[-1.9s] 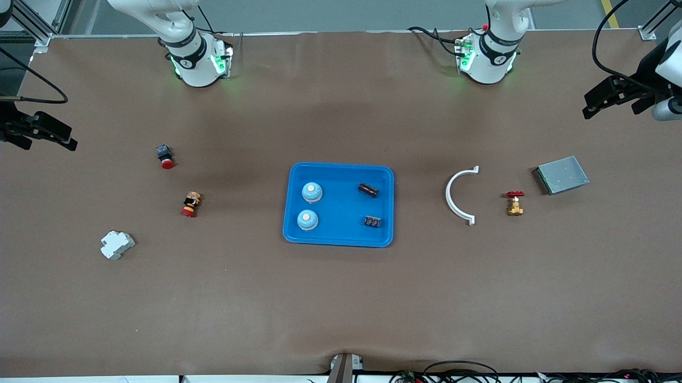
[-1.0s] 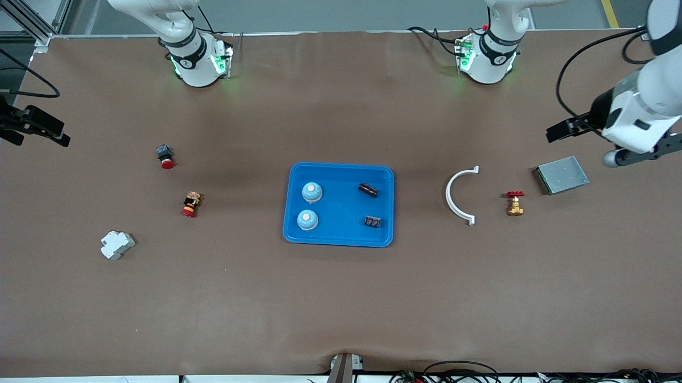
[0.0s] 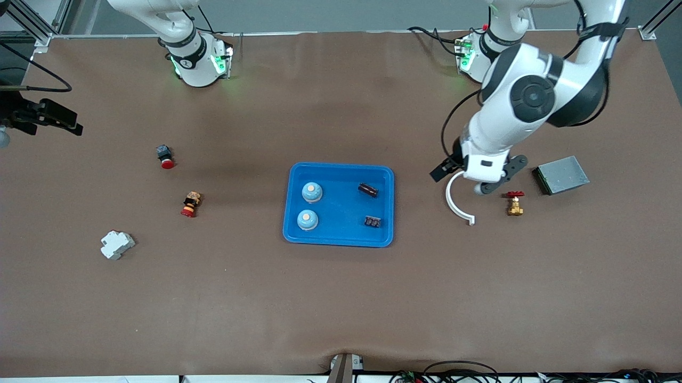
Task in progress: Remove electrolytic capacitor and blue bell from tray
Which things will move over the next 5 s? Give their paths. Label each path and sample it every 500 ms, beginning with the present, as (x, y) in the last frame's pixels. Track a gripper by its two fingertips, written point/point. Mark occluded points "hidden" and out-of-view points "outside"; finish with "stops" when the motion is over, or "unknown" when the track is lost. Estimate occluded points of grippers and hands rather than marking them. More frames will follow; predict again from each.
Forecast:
dark brown electrolytic capacitor: (369, 190) (369, 190) (369, 190) (369, 190) hidden hidden hidden hidden hidden hidden (498, 204)
robot's left gripper: (437, 177)/(463, 158) (395, 186)/(415, 164) (368, 196)/(382, 176) (364, 198)/(374, 180) (363, 196)/(369, 187) (383, 203)/(389, 196) (449, 206)/(456, 198) (499, 207)/(506, 198) (524, 208)/(531, 200) (523, 212)/(529, 205) (504, 211)/(508, 203)
robot's right gripper: (38, 131)/(80, 131) (49, 126)/(91, 126) (55, 126)/(97, 125) (53, 126)/(96, 125) (47, 126)/(91, 127) (38, 125)/(82, 127) (42, 126)/(86, 128) (44, 128)/(89, 130) (50, 129)/(96, 131) (166, 125)/(206, 133) (239, 160)/(274, 167)

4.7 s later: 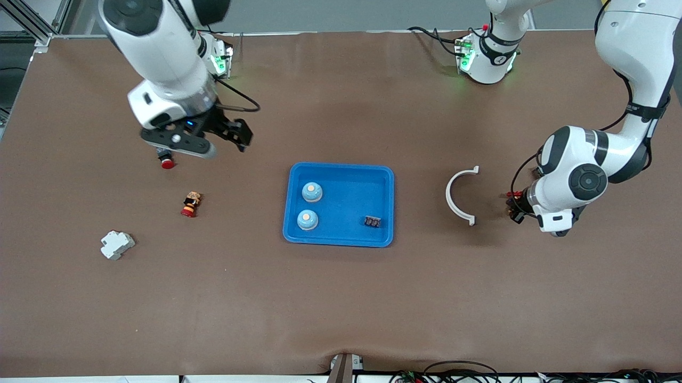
robot's left gripper: (514, 212)/(519, 204) (495, 209)/(499, 201) (480, 209)/(487, 196) (467, 220)/(478, 194) (434, 223)/(443, 196) (392, 229)/(398, 200) (375, 231)/(379, 205) (371, 226)/(376, 204) (369, 227)/(373, 207) (371, 227)/(373, 218) (382, 241)/(383, 230)
robot's right gripper: (203, 138)/(241, 147) (259, 176)/(292, 183) (281, 186)/(312, 192) (292, 195)/(322, 199) (298, 195)/(327, 199) (301, 191)/(329, 195) (297, 189)/(326, 192) (294, 190)/(322, 192) (293, 189)/(321, 191) (297, 188)/(324, 190) (300, 191)/(327, 193)

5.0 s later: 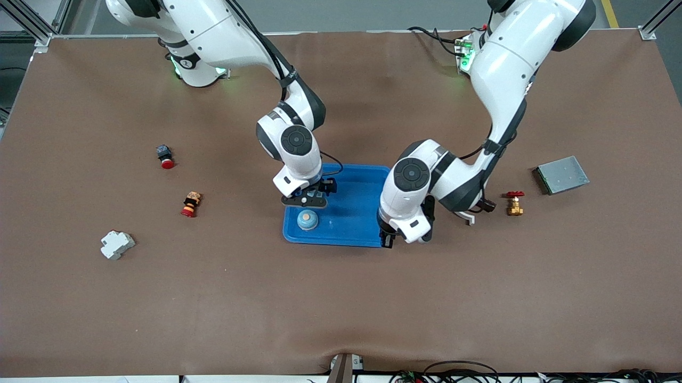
blue bell: (312, 191) (312, 191) hidden hidden hidden hidden (177, 205) (157, 209) (136, 214) (152, 218) (156, 216)
robot's left gripper: (383, 241)/(385, 231) (405, 242)/(407, 231) (434, 238)/(436, 227) (466, 228)/(469, 217) (508, 216)/(514, 206) (523, 217)/(529, 208) (539, 228)/(544, 220) (541, 230)/(548, 221) (541, 238)/(557, 217) (542, 236)/(565, 215) (548, 224)/(578, 205)
robot's right gripper: (299, 192)/(327, 193) (299, 192)/(326, 194) (303, 193)/(322, 194) (302, 191)/(321, 192) (284, 182)/(305, 182) (229, 192)/(252, 188) (179, 204)/(202, 197) (140, 211)/(162, 202) (122, 220)/(143, 211) (140, 223)/(158, 215) (145, 221)/(163, 213)

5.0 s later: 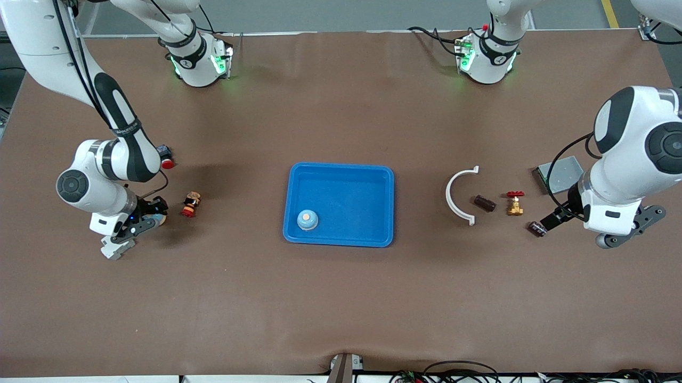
robot's left gripper: (548, 225)/(578, 205) (547, 217)/(579, 198) (559, 205)/(597, 192) (599, 184)/(642, 173) (615, 168)/(657, 160) (602, 149)/(646, 143) (591, 131)/(636, 127) (583, 130)/(628, 127) (581, 129)/(626, 127) (585, 127)/(630, 124) (591, 126)/(637, 123)
robot's right gripper: (144, 221)/(163, 213) (144, 223)/(167, 211) (133, 210)/(161, 199) (190, 188)/(221, 188) (250, 191)/(280, 197) (281, 210)/(309, 217) (286, 220)/(314, 227) (289, 218)/(317, 224) stops

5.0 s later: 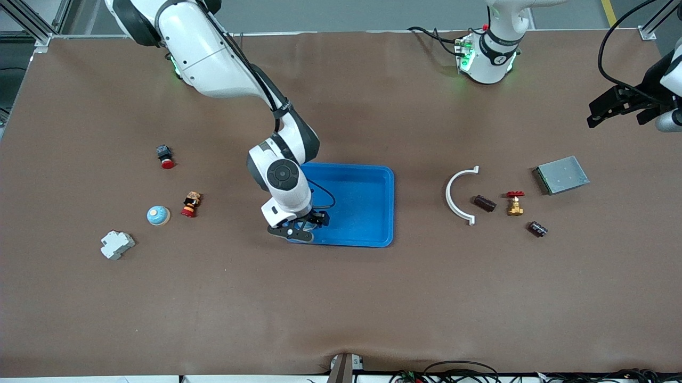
blue bell: (307, 219) (307, 219) (311, 218) (305, 199) (270, 192) (232, 195) (211, 208) (207, 216) (212, 218) stops
robot's left gripper: (591, 126)/(636, 123) (591, 126)/(637, 123) (588, 128)/(633, 126) (587, 129)/(632, 126) (587, 128)/(632, 126) (587, 129)/(632, 126) (586, 127)/(632, 125) (585, 125)/(630, 123) (581, 125)/(626, 124) (574, 123)/(619, 122) (573, 123)/(618, 122)
robot's right gripper: (293, 220)/(320, 225) (298, 221)/(316, 224) (302, 219)/(320, 222) (296, 200)/(316, 204) (255, 184)/(275, 185) (221, 197)/(241, 196) (198, 210)/(218, 208) (197, 219)/(217, 216) (201, 221)/(220, 219) (196, 223)/(223, 219) (188, 220)/(217, 215)

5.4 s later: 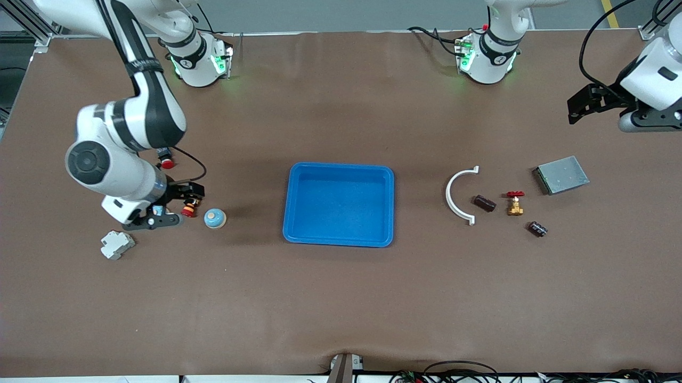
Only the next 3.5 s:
robot's right gripper: (166, 201)/(199, 197) (122, 179)/(159, 178) (78, 158)/(119, 158) (17, 124)/(62, 128) (5, 131)/(49, 135) (8, 134)/(52, 137) (17, 137)/(60, 140) unknown

